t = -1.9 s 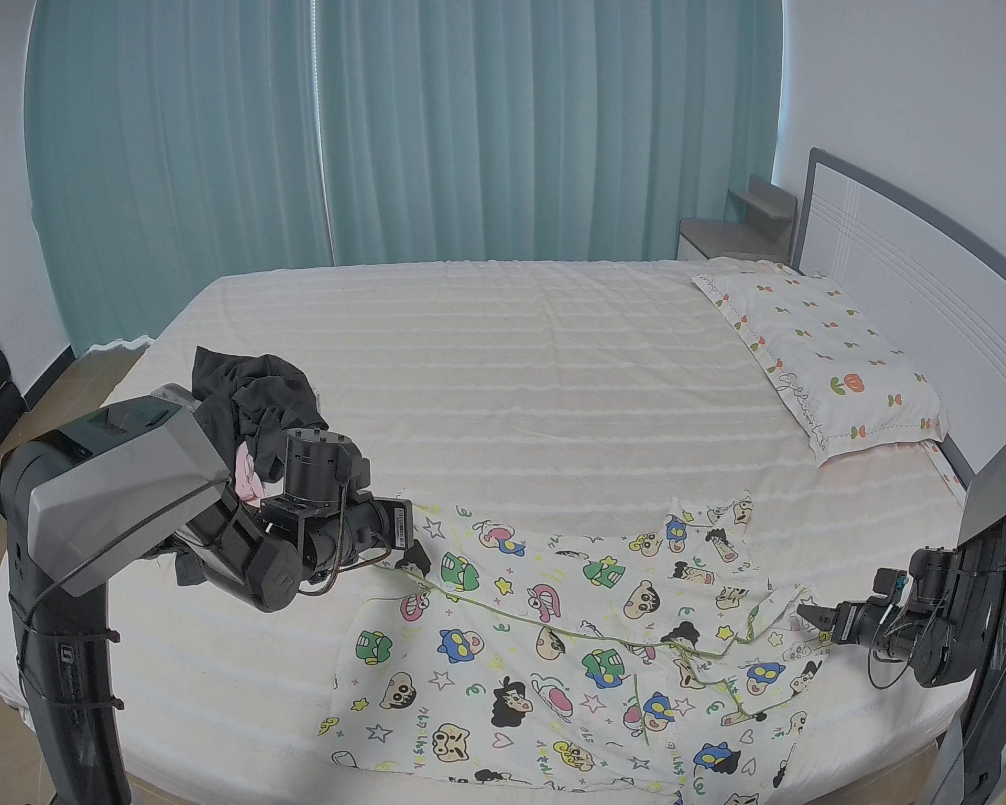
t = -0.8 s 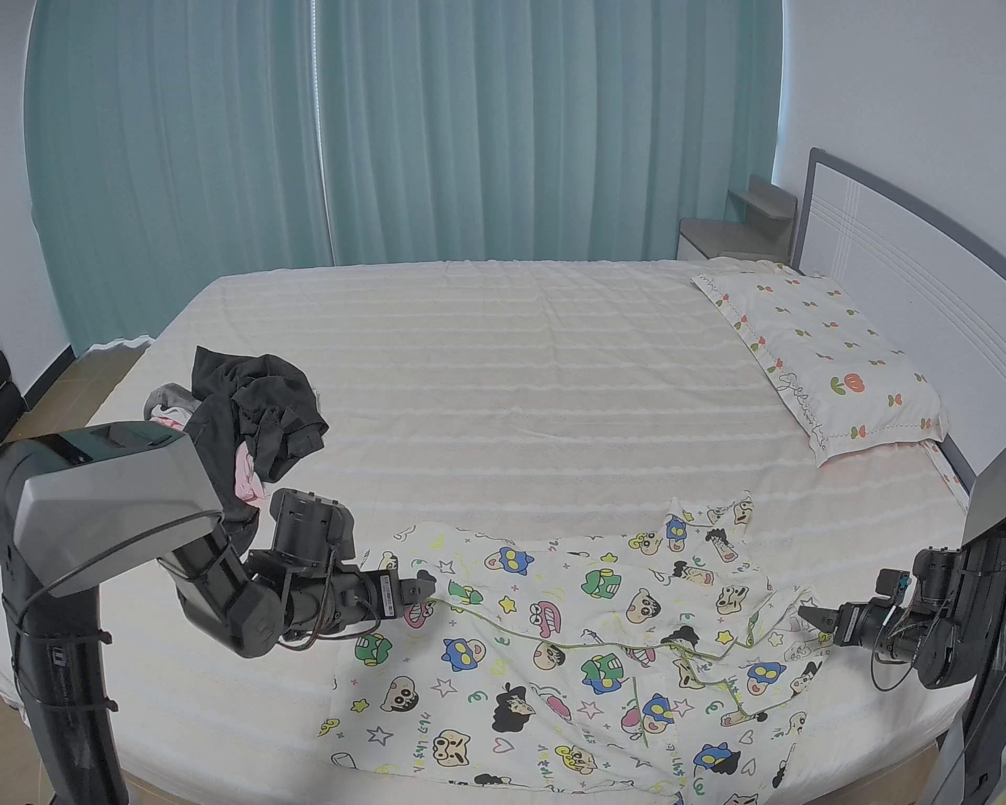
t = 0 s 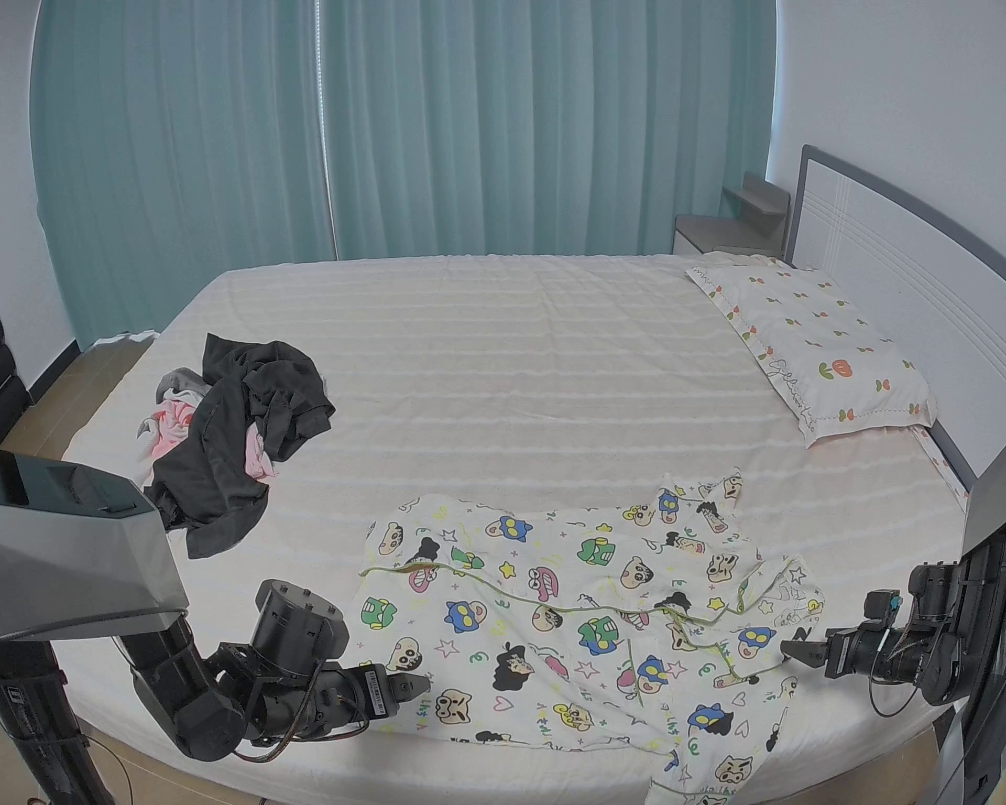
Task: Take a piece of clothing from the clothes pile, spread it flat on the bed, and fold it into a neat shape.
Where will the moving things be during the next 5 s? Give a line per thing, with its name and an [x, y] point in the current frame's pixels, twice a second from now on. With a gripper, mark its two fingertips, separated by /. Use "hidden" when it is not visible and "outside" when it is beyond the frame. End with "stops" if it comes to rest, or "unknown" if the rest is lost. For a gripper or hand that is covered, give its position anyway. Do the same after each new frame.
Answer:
white cartoon-print pajama shirt: [586, 626] [589, 616] [591, 606] [593, 597] [593, 595] [593, 593] [593, 593] [594, 593] [597, 580] [594, 542] [596, 484]
robot's left gripper: [345, 697]/[418, 683] [328, 695]/[401, 677] [342, 678]/[410, 655] [367, 664]/[370, 663] [356, 646]/[359, 645] [348, 638]/[351, 637] [348, 641]/[351, 640] [347, 646]/[350, 645] [358, 604]/[361, 603] [376, 480]/[380, 478] [368, 347]/[371, 345]
robot's right gripper: [782, 647]/[826, 636] [776, 662]/[820, 648] [773, 667]/[818, 651] [743, 702]/[787, 680] [725, 717]/[774, 691] [712, 721]/[763, 697] [708, 706]/[759, 686] [737, 692]/[740, 691] [756, 642]/[758, 642] [779, 525]/[780, 525] [800, 389]/[801, 390]

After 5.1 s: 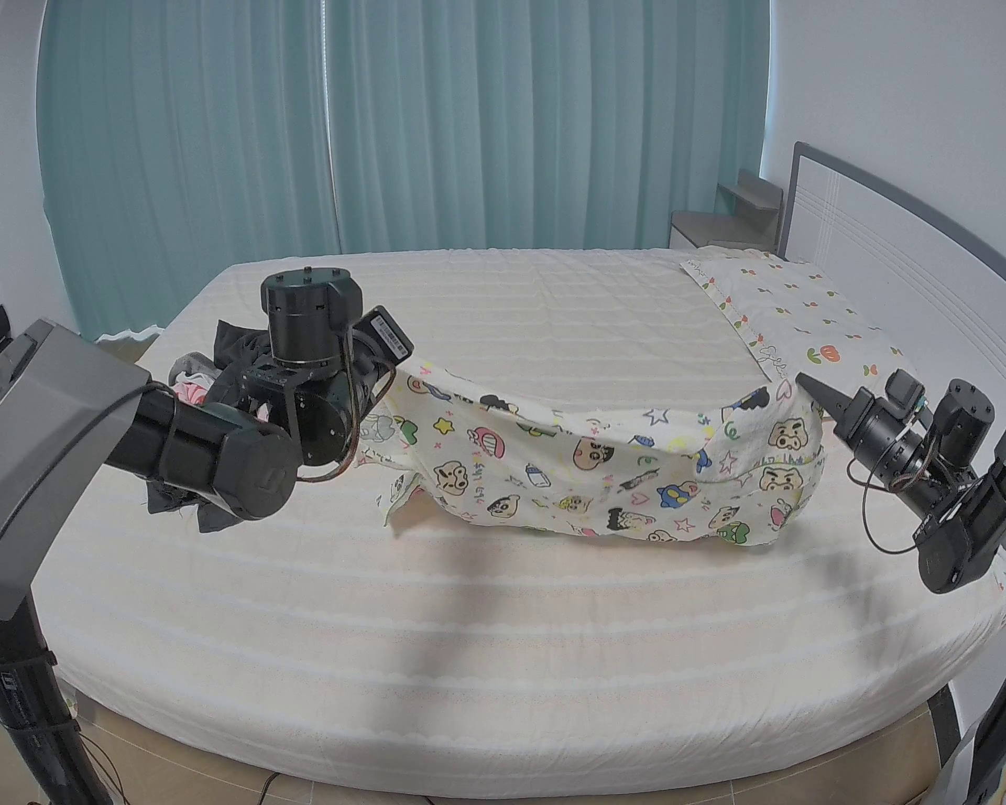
white cartoon-print pajama shirt: [597, 472] [593, 393] [587, 373] [600, 427] [497, 529] [424, 574] [429, 582] stops
robot's left gripper: [364, 330]/[367, 328] [339, 237]/[342, 234] [299, 235]/[303, 232] [280, 306]/[283, 303] [254, 273]/[257, 270] [276, 308]/[280, 305] [280, 344]/[283, 342] [281, 353]/[284, 351] [292, 355]/[295, 352] stops
robot's right gripper: [804, 365]/[805, 366] [820, 274]/[821, 276] [850, 208]/[850, 210] [875, 166]/[876, 168] [872, 166]/[872, 168] [786, 363]/[788, 365] [561, 534]/[602, 543] [476, 607]/[527, 608] [463, 624]/[519, 612] [429, 632]/[485, 617] [470, 601]/[473, 600]

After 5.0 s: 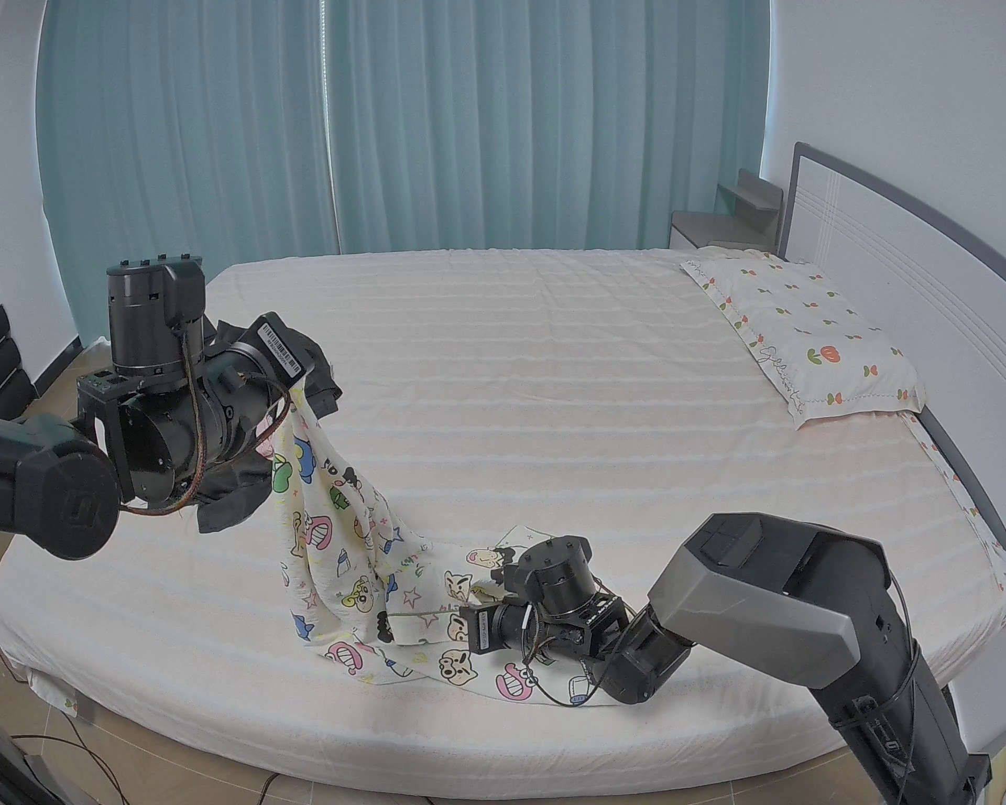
white cartoon-print pajama shirt: [432, 586] [440, 569] [493, 480] [545, 391] [559, 372] [561, 355] [563, 296] [545, 385] [560, 459] [567, 527] [558, 577]
robot's left gripper: [291, 362]/[295, 359] [299, 341]/[303, 338] [284, 240]/[288, 237] [269, 195]/[273, 191] [272, 197]/[275, 194] [288, 174]/[292, 171] [300, 192]/[302, 189] [315, 279]/[318, 276] [311, 380]/[315, 378] [293, 513]/[296, 511] [311, 660]/[314, 659]
robot's right gripper: [470, 601]/[473, 600] [587, 442]/[590, 443] [745, 205]/[747, 207] [794, 126]/[795, 128] [798, 121]/[800, 124] [798, 87]/[800, 90] [792, 102]/[794, 104] [770, 254]/[772, 256] [803, 349]/[804, 350] [818, 514]/[819, 514] [801, 658]/[802, 657]

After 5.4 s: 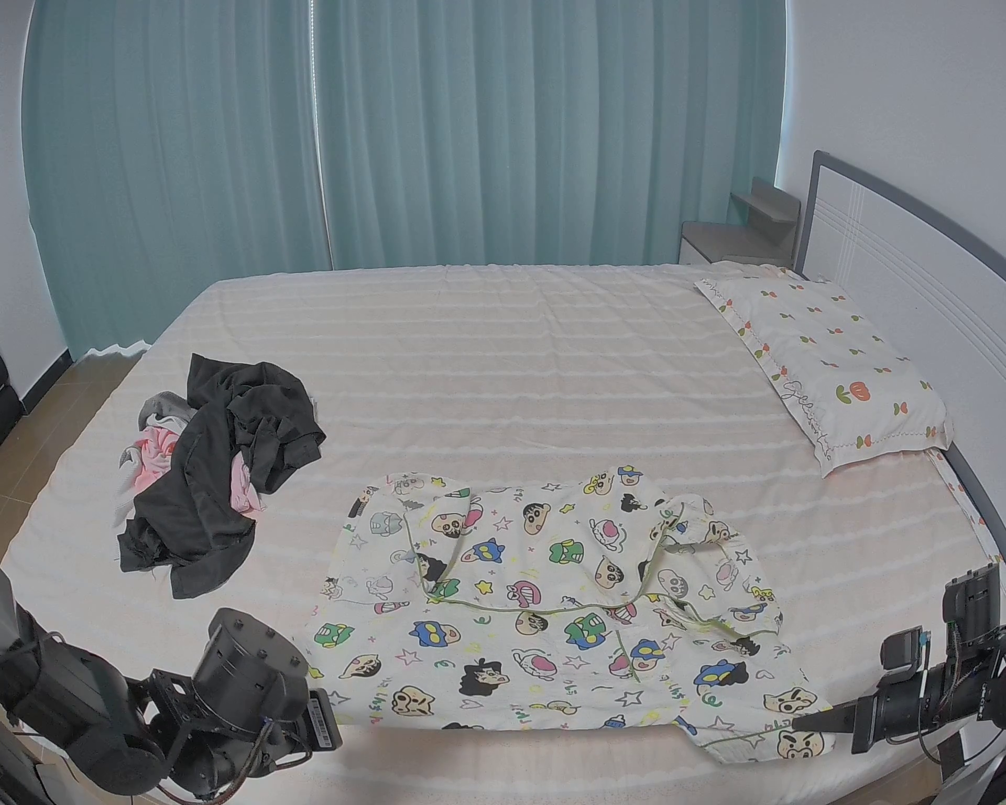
white cartoon-print pajama shirt: [550, 616] [550, 640] [550, 644] [550, 626] [549, 612] stops
robot's left gripper: [313, 710]/[317, 710] [311, 767]/[315, 767] [339, 745]/[344, 746] [336, 664]/[339, 663] [344, 624]/[347, 624] [354, 605]/[357, 605] [329, 611]/[384, 597] [312, 600]/[377, 566] [324, 602]/[377, 547] [322, 637]/[374, 586] [319, 640]/[372, 590]
robot's right gripper: [796, 725]/[797, 724] [804, 760]/[806, 758] [802, 743]/[805, 741] [791, 688]/[793, 687] [777, 632]/[779, 632] [754, 615]/[756, 615] [727, 599]/[769, 606] [738, 576]/[777, 608] [715, 575]/[754, 608] [710, 631]/[754, 659] [698, 639]/[747, 660]

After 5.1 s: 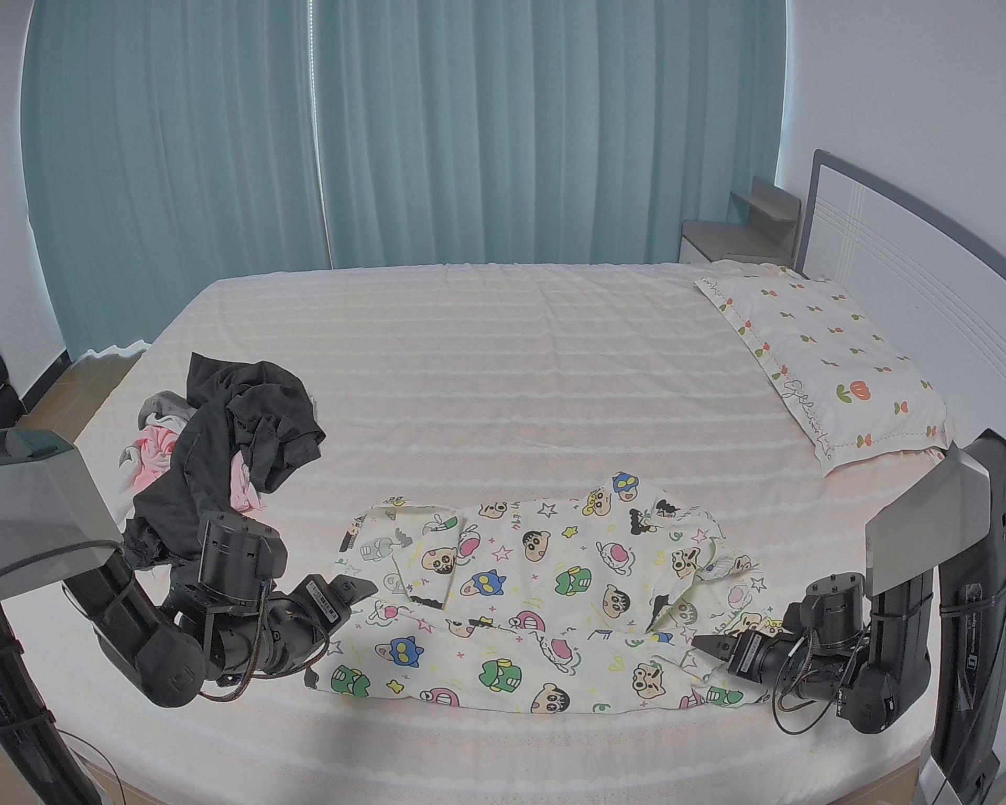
robot's right gripper: [695, 640]/[744, 660] [723, 654]/[725, 655] [727, 661]/[731, 662] [697, 644]/[748, 661] [699, 643]/[749, 662] [700, 626]/[749, 647] [723, 625]/[737, 632] [735, 637]/[737, 638] [741, 649]/[744, 650] [743, 648]/[746, 649] [740, 668]/[745, 669]

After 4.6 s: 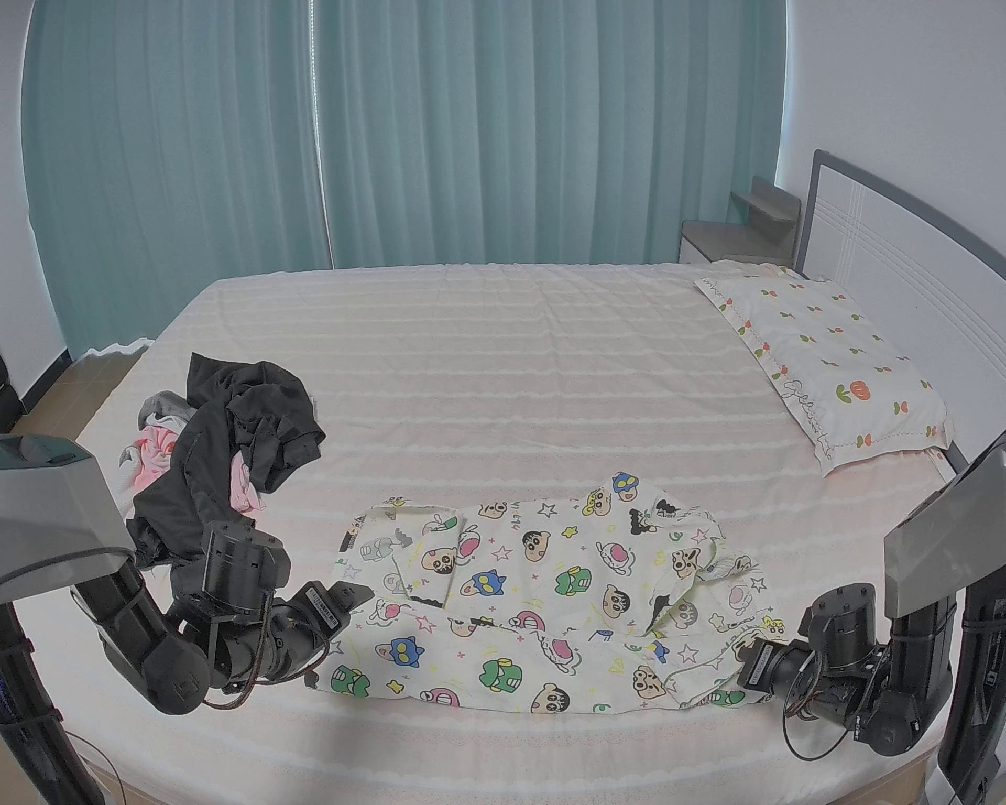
robot's left gripper: [315, 644]/[368, 595] [314, 643]/[367, 595] [315, 644]/[368, 595] [314, 644]/[367, 596] [314, 644]/[368, 596] [315, 645]/[368, 597] [315, 645]/[368, 597] [314, 647]/[368, 599] [305, 634]/[373, 601] [296, 638]/[360, 641] [313, 654]/[373, 662]
robot's right gripper: [742, 652]/[744, 653] [735, 672]/[751, 674] [716, 658]/[778, 665] [738, 634]/[790, 645] [738, 657]/[789, 666] [760, 659]/[766, 660] [761, 652]/[763, 652] [741, 643]/[795, 651] [747, 626]/[799, 638] stops

